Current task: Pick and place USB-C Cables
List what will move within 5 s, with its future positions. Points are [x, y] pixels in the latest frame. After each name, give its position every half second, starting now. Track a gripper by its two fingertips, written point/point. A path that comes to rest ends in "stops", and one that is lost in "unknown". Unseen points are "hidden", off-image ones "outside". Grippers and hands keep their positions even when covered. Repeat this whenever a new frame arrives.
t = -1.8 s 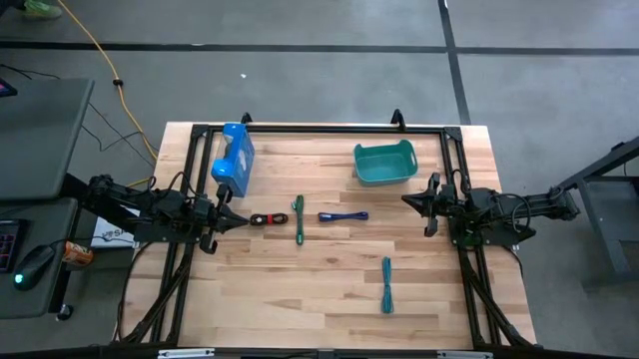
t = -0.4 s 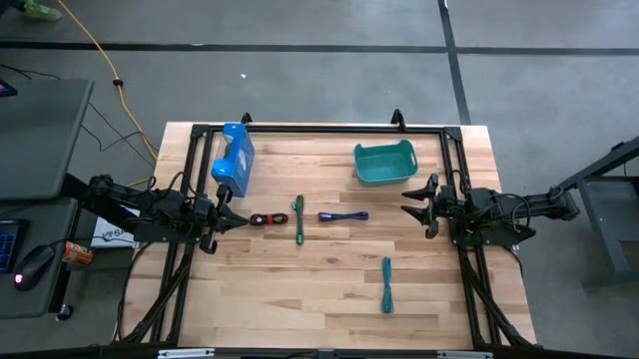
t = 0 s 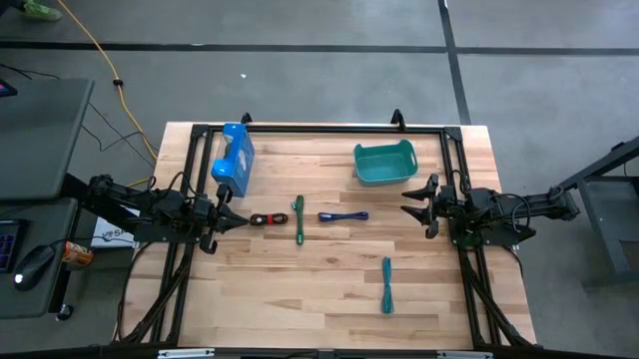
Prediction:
robot's right gripper: [400, 207]/[401, 195] [400, 207]/[401, 195] [404, 202]/[404, 190] [415, 179]/[417, 165] [406, 165]/[410, 152] [366, 190]/[370, 178] [349, 214]/[352, 203] [345, 225]/[346, 214] [345, 224]/[347, 213] [347, 224]/[348, 213] [350, 220]/[350, 219]

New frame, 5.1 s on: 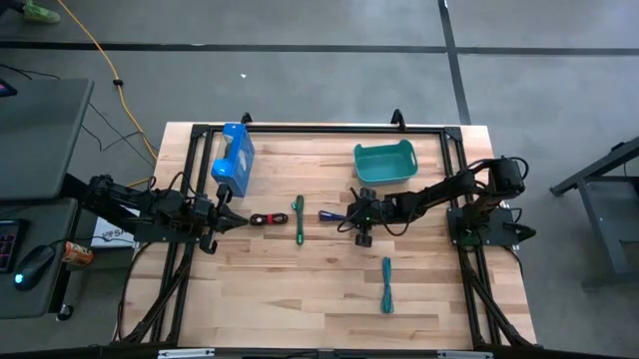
dark blue bundled cable: [343, 217] [346, 217] [360, 216] [367, 211] [370, 210] [370, 206] [368, 175] [370, 151] [377, 161] [380, 167] [380, 168]
robot's right gripper: [350, 220]/[350, 219] [355, 220]/[355, 220] [367, 223]/[367, 223] [370, 211]/[370, 211] [369, 212]/[369, 212] [368, 212]/[368, 212] [361, 174]/[361, 174] [383, 157]/[383, 157] [388, 166]/[388, 166] [383, 169]/[383, 169] [382, 170]/[384, 167]

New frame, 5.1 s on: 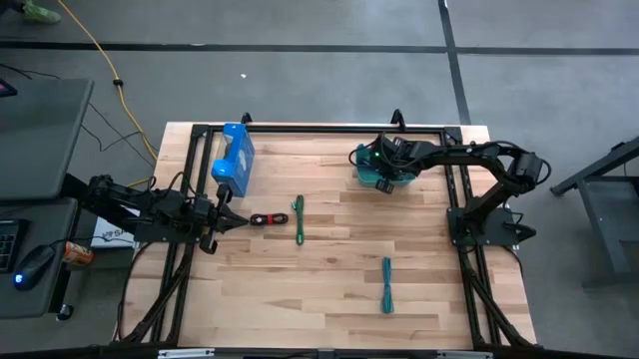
robot's left gripper: [248, 223]/[248, 223] [248, 223]/[248, 223] [248, 223]/[248, 223] [248, 223]/[248, 223] [248, 223]/[248, 223] [247, 221]/[247, 221] [247, 219]/[247, 219] [248, 216]/[248, 216] [252, 206]/[252, 212] [253, 196]/[254, 211] [260, 189]/[265, 203]
robot's right gripper: [383, 169]/[384, 166] [379, 165]/[382, 157] [371, 172]/[374, 162] [373, 179]/[374, 169] [373, 188]/[374, 176] [374, 197]/[373, 186] stops

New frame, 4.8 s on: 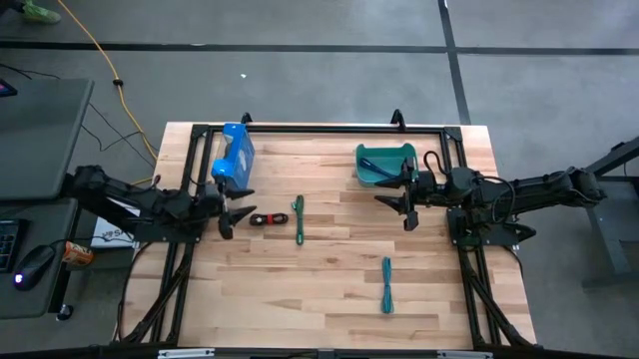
black cable with red strap: [269, 219] [269, 219] [269, 219] [269, 219] [269, 219] [270, 219] [271, 219] [281, 213] [287, 207] [287, 206] [299, 206]
robot's left gripper: [254, 192]/[257, 206] [269, 197]/[276, 211] [273, 214]/[278, 227] [271, 210]/[276, 223] [270, 214]/[275, 227] [270, 215]/[274, 226] [271, 221]/[272, 223] [286, 214]/[286, 216] [290, 203]/[290, 204] [290, 204]/[290, 206] [310, 202]/[310, 204]
robot's right gripper: [375, 196]/[374, 184] [375, 196]/[374, 184] [374, 196]/[374, 185] [374, 196]/[374, 185] [374, 196]/[374, 185] [374, 196]/[374, 185] [374, 197]/[374, 185] [374, 197]/[374, 185] [365, 198]/[365, 187] [361, 199]/[361, 188] [331, 201]/[332, 190]

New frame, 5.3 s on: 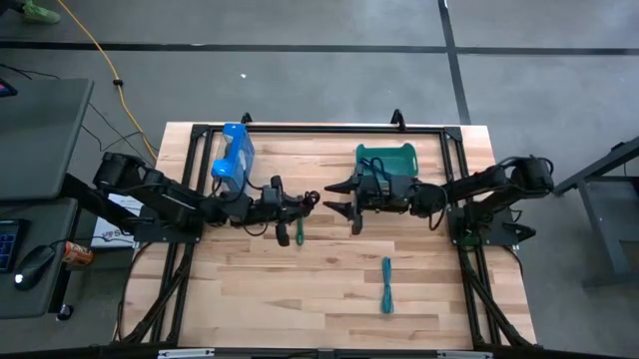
black cable with red strap: [307, 204] [308, 210] [309, 211] [310, 211] [310, 212] [312, 213] [333, 211] [363, 197] [372, 196] [373, 183] [373, 170]
robot's left gripper: [313, 204]/[313, 205] [314, 211]/[314, 213] [314, 212]/[314, 214] [314, 213]/[314, 214] [314, 210]/[314, 216] [314, 216]/[312, 230] [288, 193]/[290, 207] [267, 187]/[268, 201] stops
robot's right gripper: [323, 204]/[324, 191] [313, 220]/[312, 200] [297, 223]/[297, 202] [297, 217]/[297, 207] [297, 213]/[297, 210] [299, 214]/[299, 212] [319, 211]/[319, 210] [362, 189]/[362, 188] [367, 193]/[367, 192] [367, 156]/[368, 156] [373, 145]/[373, 145]

